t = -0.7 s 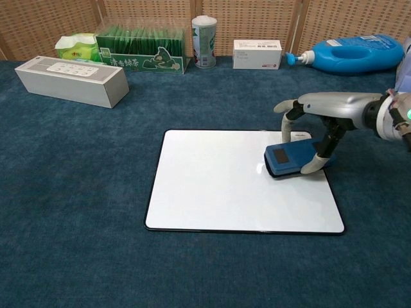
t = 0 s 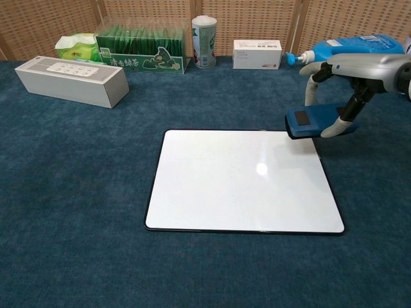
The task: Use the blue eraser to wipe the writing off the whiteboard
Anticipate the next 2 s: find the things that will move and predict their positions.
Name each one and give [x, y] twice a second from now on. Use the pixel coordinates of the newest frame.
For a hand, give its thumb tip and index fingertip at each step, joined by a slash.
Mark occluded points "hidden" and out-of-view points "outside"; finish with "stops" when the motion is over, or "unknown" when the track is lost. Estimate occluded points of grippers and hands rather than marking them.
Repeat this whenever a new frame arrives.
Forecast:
blue eraser: [321, 121] [353, 127] [350, 142] stops
robot hand: [323, 135]/[310, 107] [360, 130]/[338, 98] [372, 117]/[346, 60] [386, 97]/[362, 41] outside

